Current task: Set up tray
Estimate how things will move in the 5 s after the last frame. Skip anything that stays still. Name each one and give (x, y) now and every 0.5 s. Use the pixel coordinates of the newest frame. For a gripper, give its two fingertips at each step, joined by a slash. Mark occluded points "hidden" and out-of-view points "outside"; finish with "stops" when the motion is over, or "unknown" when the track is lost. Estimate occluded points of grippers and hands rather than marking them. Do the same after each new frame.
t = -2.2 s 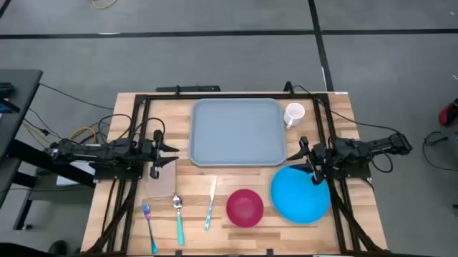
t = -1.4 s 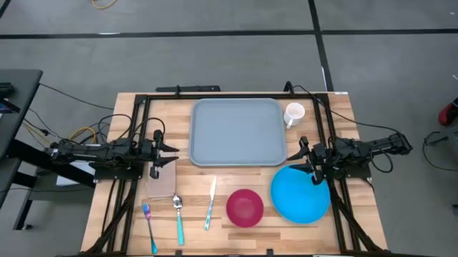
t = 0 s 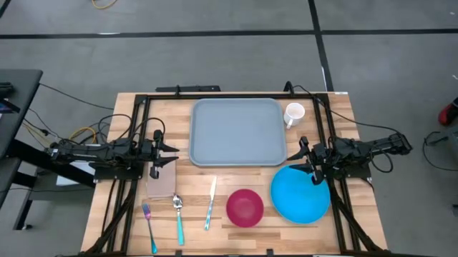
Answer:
white mug: (293, 115) (293, 115) (293, 115) (293, 115) (293, 115) (293, 115) (293, 115) (294, 114) (285, 109) (272, 105) (270, 106)
robot's right gripper: (289, 167)/(287, 160) (289, 166)/(287, 160) (289, 161)/(287, 155) (297, 130)/(297, 127) (289, 110)/(295, 107) (283, 109)/(288, 106) (283, 113)/(289, 111) (284, 115)/(286, 114) (280, 110)/(280, 110) (263, 108)/(264, 108) (261, 111)/(261, 110)

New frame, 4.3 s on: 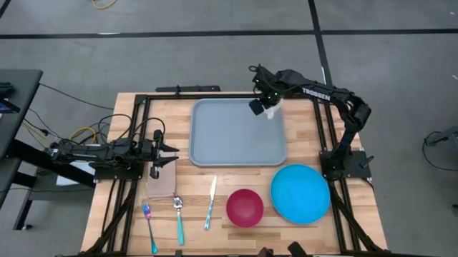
robot's right gripper: (264, 105)/(264, 105) (262, 113)/(262, 112) (262, 109)/(263, 109) (261, 104)/(265, 101) (270, 129)/(273, 121) (282, 178)/(284, 170) (277, 211)/(280, 204) (270, 212)/(275, 206) (273, 208)/(277, 202) (273, 208)/(276, 203) (276, 205)/(276, 204)

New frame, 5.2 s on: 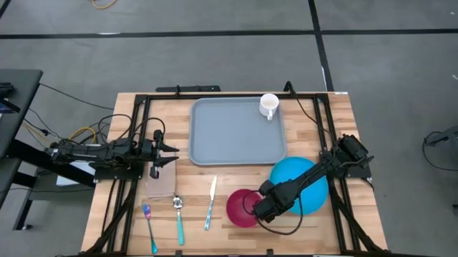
blue plate: (298, 186) (290, 168) (278, 150) (257, 126) (255, 127) (256, 131) stops
robot's right gripper: (278, 202)/(278, 202) (277, 187)/(278, 187) (261, 167)/(261, 167) (244, 145)/(244, 145) (242, 143)/(242, 143) (242, 148)/(242, 148) (240, 152)/(242, 149) (239, 156)/(242, 151) (259, 188)/(264, 178) (259, 198)/(264, 191) (254, 197)/(258, 190)

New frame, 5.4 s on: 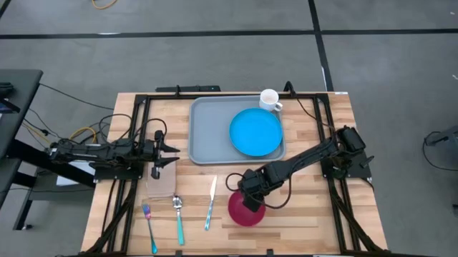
magenta bowl: (247, 207) (248, 181) (248, 155) (250, 133) (256, 130) stops
robot's right gripper: (256, 196)/(258, 191) (256, 193)/(256, 193) (254, 154)/(255, 153) (263, 124)/(263, 124) (270, 123)/(270, 123) (267, 124)/(268, 124) (265, 122)/(270, 119) (256, 116)/(261, 111) (258, 133)/(259, 126) (291, 131)/(289, 124) (306, 135)/(303, 127)

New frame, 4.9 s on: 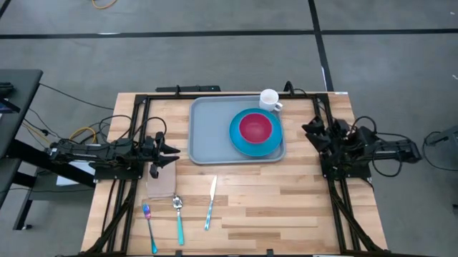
robot's left gripper: (180, 152)/(180, 157) (180, 152)/(180, 157) (180, 152)/(180, 157) (180, 152)/(180, 157) (180, 152)/(180, 157) (180, 152)/(180, 157) (180, 155)/(179, 157) (179, 149)/(178, 151) (173, 151)/(178, 153) (170, 155)/(175, 156) (172, 151)/(177, 151)
robot's right gripper: (306, 134)/(302, 126) (300, 141)/(298, 133) (290, 155)/(289, 148) (288, 155)/(287, 149) (283, 155)/(283, 149) stops

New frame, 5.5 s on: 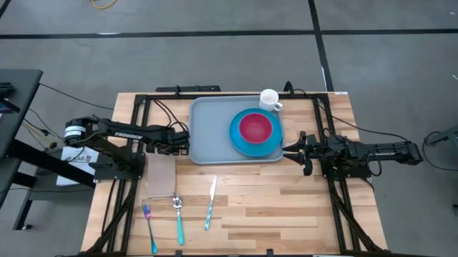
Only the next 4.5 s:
pale pink napkin: (162, 174) (162, 173) (168, 167) (185, 155) (196, 143) (205, 134) stops
robot's left gripper: (169, 151)/(174, 152) (172, 150)/(172, 150) (180, 143)/(180, 143) (195, 129)/(195, 129) (209, 120)/(209, 120) (218, 114)/(218, 114) (212, 110)/(212, 110) (212, 110)/(214, 110) (216, 109)/(221, 109) (199, 142)/(204, 144)

